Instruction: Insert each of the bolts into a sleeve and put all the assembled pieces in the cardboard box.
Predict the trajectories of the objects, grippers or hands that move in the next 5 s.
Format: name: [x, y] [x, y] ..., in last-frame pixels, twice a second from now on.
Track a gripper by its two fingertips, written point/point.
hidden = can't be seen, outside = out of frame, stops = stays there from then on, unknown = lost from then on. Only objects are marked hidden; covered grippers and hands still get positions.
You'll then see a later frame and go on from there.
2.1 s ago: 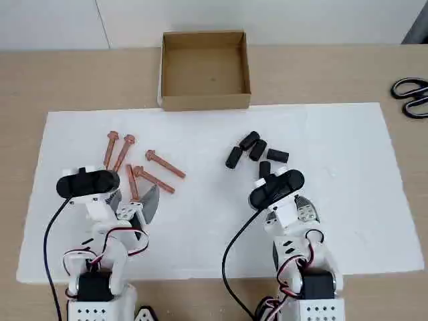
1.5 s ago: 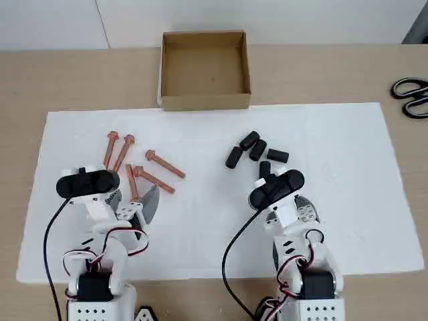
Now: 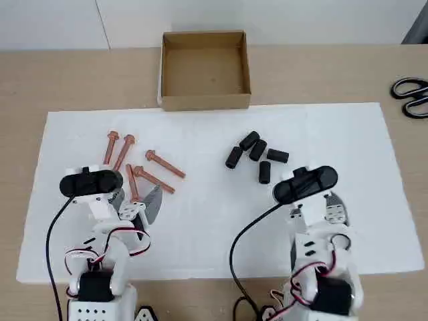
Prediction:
black sleeve: [265, 173] [265, 173] [265, 173] [265, 173] [263, 173] [263, 170] [262, 166] [264, 154] stops
left gripper: [122, 188]/[160, 184] [106, 192]/[144, 188] [90, 196]/[128, 192] [90, 201]/[130, 194] [90, 201]/[130, 194] [92, 200]/[134, 194] [95, 199]/[137, 195] [94, 183]/[132, 179] [80, 159]/[105, 160] [88, 151]/[109, 153] [102, 148]/[121, 150]
right gripper: [296, 194]/[328, 188] [280, 185]/[308, 180] [263, 177]/[289, 173] [256, 175]/[280, 170] [254, 173]/[273, 170] [254, 169]/[271, 166] [255, 165]/[270, 163] [257, 152]/[272, 150] stops

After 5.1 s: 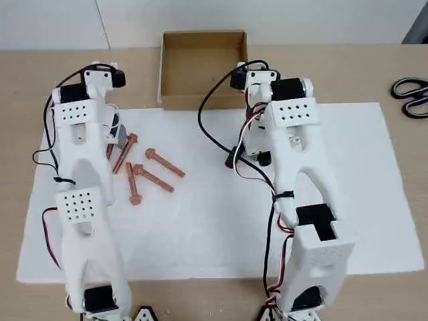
copper-coloured bolt: [110, 150] [111, 149] [112, 148] hidden hidden [80, 118] [102, 142] [124, 143] [156, 140] [174, 148] [181, 151]
black sleeve: [264, 155] [264, 155] [264, 155] [264, 155] hidden hidden [241, 146] hidden [208, 181] [206, 185] [202, 192]
left gripper: [104, 147]/[123, 149] [108, 146]/[120, 148] [108, 142]/[116, 143] [99, 132]/[108, 132] [77, 114]/[89, 115] [75, 111]/[88, 112] [98, 131]/[111, 130] [120, 133]/[132, 132] [151, 133]/[164, 131] [169, 141]/[182, 140] [176, 145]/[190, 143]
right gripper: [257, 153]/[272, 151] [257, 153]/[272, 151] [257, 153]/[272, 151] [255, 153]/[270, 150] [247, 151]/[262, 147] [239, 150]/[254, 144] [232, 157]/[247, 150] [227, 170]/[242, 163] [210, 177]/[225, 169] [198, 184]/[212, 176] [194, 191]/[207, 182]

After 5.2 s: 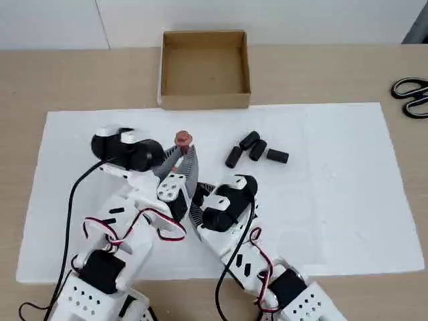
copper-coloured bolt: [183, 152] [185, 155] [185, 160] [187, 172] [190, 179] [192, 186] [195, 192] [236, 162] [267, 138] hidden hidden
black sleeve: [200, 195] [199, 196] [199, 197] [199, 197] [199, 197] [198, 198] [197, 198] [237, 167] [267, 144] hidden hidden
left gripper: [179, 146]/[193, 144] [181, 150]/[194, 148] [181, 155]/[194, 153] [183, 167]/[196, 166] [176, 168]/[196, 166] [166, 165]/[195, 164] [157, 162]/[195, 161] [74, 169]/[114, 164] [18, 179]/[57, 171] [29, 187]/[64, 183] [37, 194]/[70, 192]
right gripper: [192, 193]/[205, 185] [191, 194]/[205, 185] [191, 195]/[205, 187] [191, 195]/[205, 187] [190, 195]/[204, 186] [189, 196]/[204, 186] [188, 196]/[203, 186] [226, 165]/[243, 158] [247, 130]/[263, 125] [224, 99]/[239, 95] [207, 77]/[223, 74]

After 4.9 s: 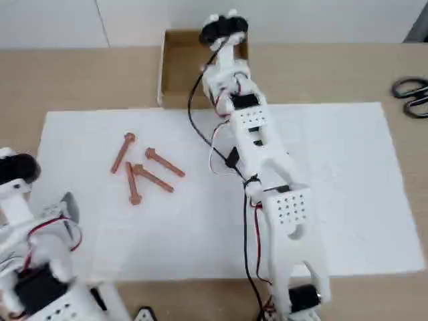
black sleeve: hidden hidden hidden hidden hidden [278, 156] [278, 156] hidden hidden hidden [270, 175]
left gripper: [37, 194]/[70, 192] [41, 197]/[74, 195] [53, 198]/[85, 196] [63, 196]/[94, 194] [63, 196]/[94, 194] [63, 196]/[94, 194] [63, 196]/[94, 194] stops
right gripper: [208, 77]/[221, 74] [214, 71]/[235, 67] [240, 77]/[266, 72] [266, 117]/[294, 111] [271, 158]/[296, 148] [275, 161]/[287, 144] [276, 163]/[283, 147] [278, 159]/[287, 144] [280, 155]/[291, 141] [273, 162]/[287, 153] [262, 173]/[280, 171]

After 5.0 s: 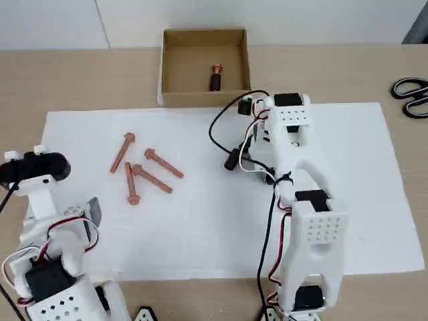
copper-coloured bolt: [122, 153] [122, 153] [122, 153] [122, 153] [122, 153] [122, 153] [122, 150] hidden hidden [96, 119] [91, 137]
black sleeve: [270, 175] [267, 173] [272, 163] [279, 146] [284, 157] [284, 163] [284, 164] [284, 164] [284, 163] hidden hidden
left gripper: [65, 198]/[96, 197] [65, 198]/[96, 197] [65, 198]/[96, 196] [71, 190]/[104, 188] [101, 153]/[132, 156] [111, 142]/[135, 148] [115, 141]/[133, 148] [120, 136]/[132, 140] [112, 116]/[121, 119] [97, 111]/[108, 113] [86, 132]/[100, 132]
right gripper: [261, 174]/[280, 172] [258, 173]/[275, 170] [265, 161]/[279, 158] [276, 144]/[291, 142] [278, 152]/[292, 150] [277, 160]/[292, 158] [277, 161]/[292, 159] [277, 161]/[292, 159] [277, 160]/[292, 158] [266, 158]/[281, 154] [254, 155]/[270, 149]

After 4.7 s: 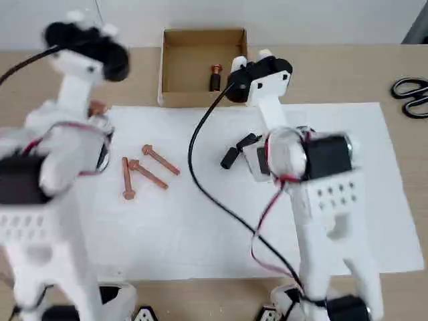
copper-coloured bolt: [96, 119] [88, 149] [106, 159] [125, 152] [150, 152] [171, 157] [181, 163] [186, 168] [190, 169] [190, 177] [190, 184]
black sleeve: hidden [258, 148] hidden [220, 171] [208, 185] [197, 197] stops
left gripper: [92, 114]/[105, 116] [83, 143]/[96, 143] [99, 150]/[113, 149] [117, 142]/[132, 140] [142, 142]/[156, 140] [165, 148]/[179, 146] [176, 154]/[190, 153] [181, 159]/[194, 158] [184, 160]/[197, 160] [184, 169]/[197, 169] [184, 177]/[197, 177]
right gripper: [259, 157]/[274, 152] [251, 154]/[267, 147] [237, 164]/[253, 156] [219, 172]/[234, 164] [200, 186]/[214, 177] [188, 198]/[203, 189] [191, 199]/[205, 189] stops

